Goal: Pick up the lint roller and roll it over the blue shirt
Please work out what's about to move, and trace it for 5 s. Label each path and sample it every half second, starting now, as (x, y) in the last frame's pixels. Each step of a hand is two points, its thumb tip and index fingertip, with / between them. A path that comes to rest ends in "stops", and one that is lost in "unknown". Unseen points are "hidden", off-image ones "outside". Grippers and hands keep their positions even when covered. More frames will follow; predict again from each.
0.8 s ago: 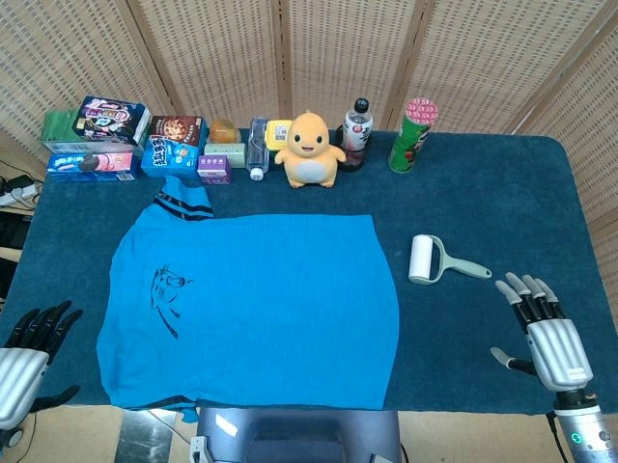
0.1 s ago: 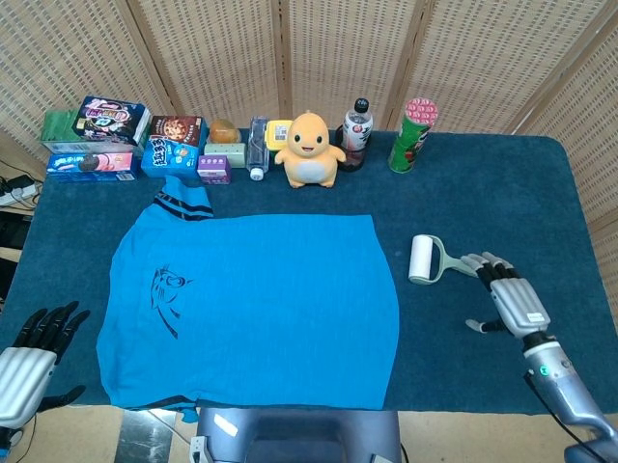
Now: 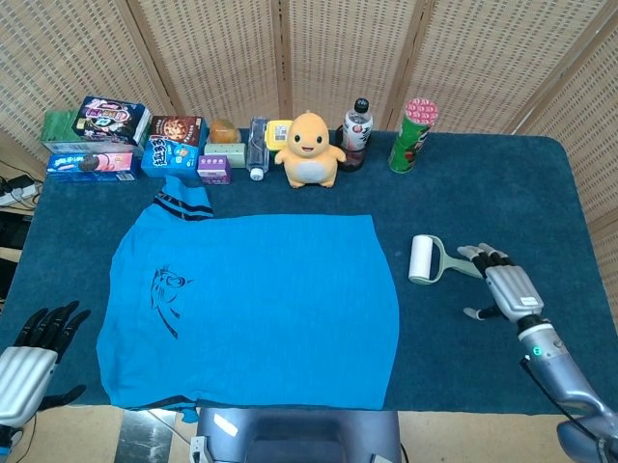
white lint roller with pale green handle: (445, 261) (445, 261) (445, 259) (433, 253) (388, 255) (334, 269) (326, 281) (361, 275) (373, 274) (353, 283) (323, 300)
right robot hand: (464, 311)/(458, 249) (454, 294)/(449, 245) (449, 279)/(446, 243) (440, 269)/(435, 242) (393, 268)/(384, 242) (337, 277)/(327, 256) (327, 286)/(320, 267) (362, 279)/(355, 258) (373, 279)/(365, 255) (349, 288)/(342, 264) (317, 305)/(310, 281)

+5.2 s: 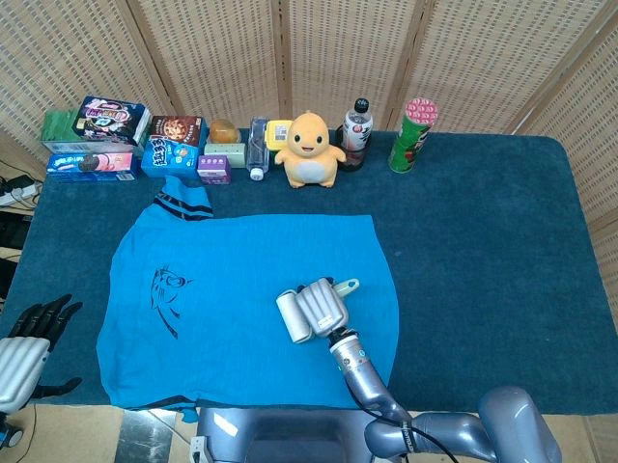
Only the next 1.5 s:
white lint roller with pale green handle: (314, 307) (334, 299) (372, 282) (417, 262)
right robot hand: (308, 313)/(300, 288) (329, 304)/(322, 280) (368, 287)/(361, 260) (415, 264)/(410, 236)

